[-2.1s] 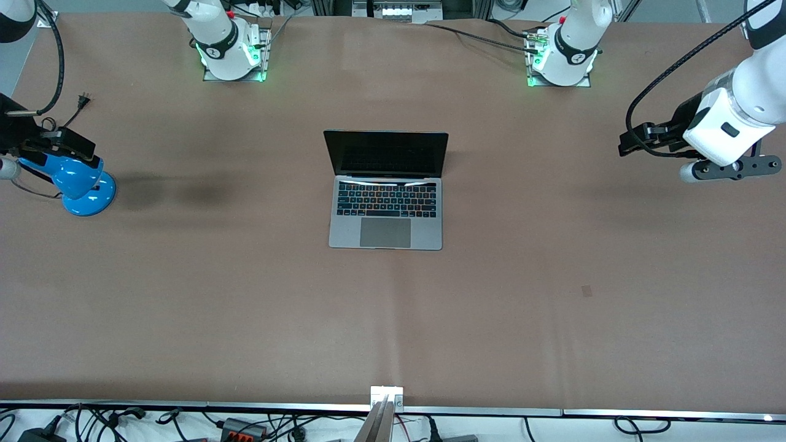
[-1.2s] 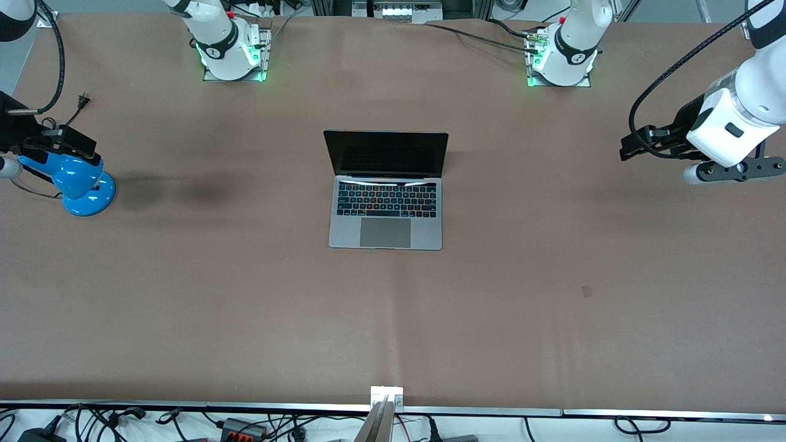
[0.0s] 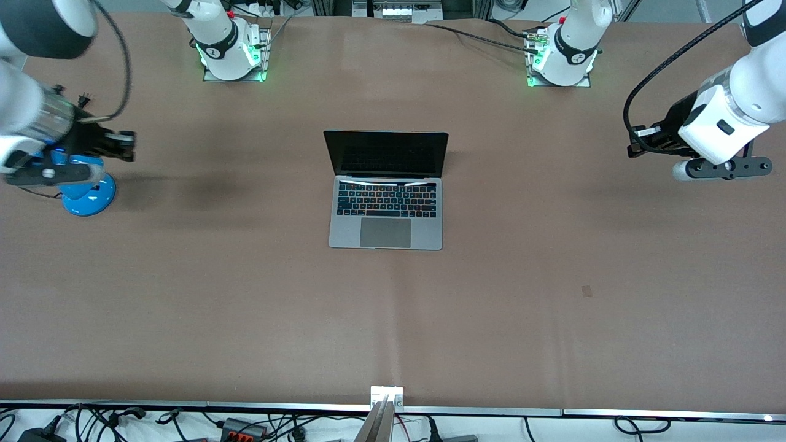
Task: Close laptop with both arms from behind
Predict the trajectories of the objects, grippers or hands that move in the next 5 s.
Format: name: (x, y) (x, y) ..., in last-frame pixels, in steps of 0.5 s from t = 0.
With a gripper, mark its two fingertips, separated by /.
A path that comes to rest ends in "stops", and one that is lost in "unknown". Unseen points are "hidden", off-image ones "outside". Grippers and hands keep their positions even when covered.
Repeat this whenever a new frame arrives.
silver laptop: (386, 189) (386, 189) (386, 189) (386, 190) (386, 190) (386, 196) (386, 204) (386, 211) stops
robot's left gripper: (629, 153)/(630, 153) (557, 137)/(558, 137) (467, 119)/(468, 119) (437, 110)/(437, 110) (432, 119)/(432, 120) (440, 145)/(441, 145) (440, 165)/(441, 165) (442, 187)/(443, 187) (447, 206)/(448, 206) (439, 212)/(440, 212) (431, 212)/(431, 212)
robot's right gripper: (132, 158)/(132, 158) (213, 144)/(213, 144) (278, 121)/(279, 121) (322, 117)/(322, 117) (328, 125)/(328, 125) (331, 130)/(331, 130) (332, 147)/(332, 147) (333, 170)/(334, 170) (336, 202)/(337, 202) (341, 216)/(341, 216) (340, 222)/(341, 222)

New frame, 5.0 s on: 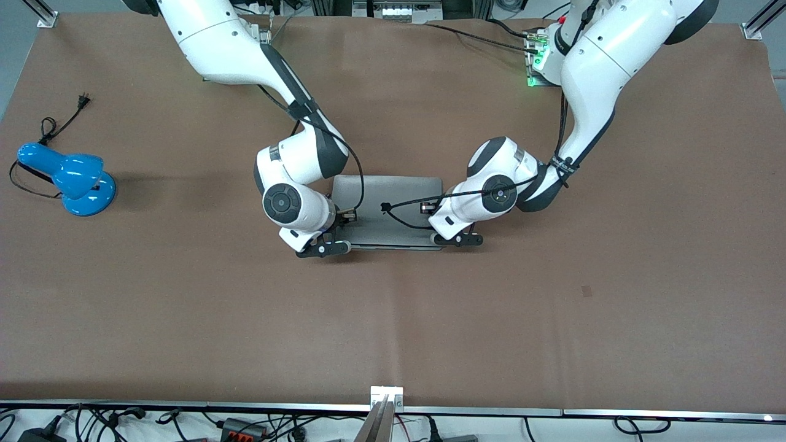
robot's left gripper: (431, 212)/(431, 212) (431, 218)/(431, 218) (433, 223)/(434, 223) (470, 214)/(470, 214) (552, 177)/(552, 177) (599, 162)/(601, 162) (599, 162)/(616, 161) (624, 166)/(669, 160) (622, 156)/(665, 150) stops
robot's right gripper: (340, 222)/(341, 222) (341, 227)/(342, 227) (342, 228)/(342, 228) (331, 241)/(331, 241) (271, 232)/(273, 232) (204, 213)/(214, 213) (135, 218)/(177, 220) (65, 217)/(109, 223) (34, 210)/(81, 214) (35, 186)/(85, 190) (44, 163)/(92, 166)

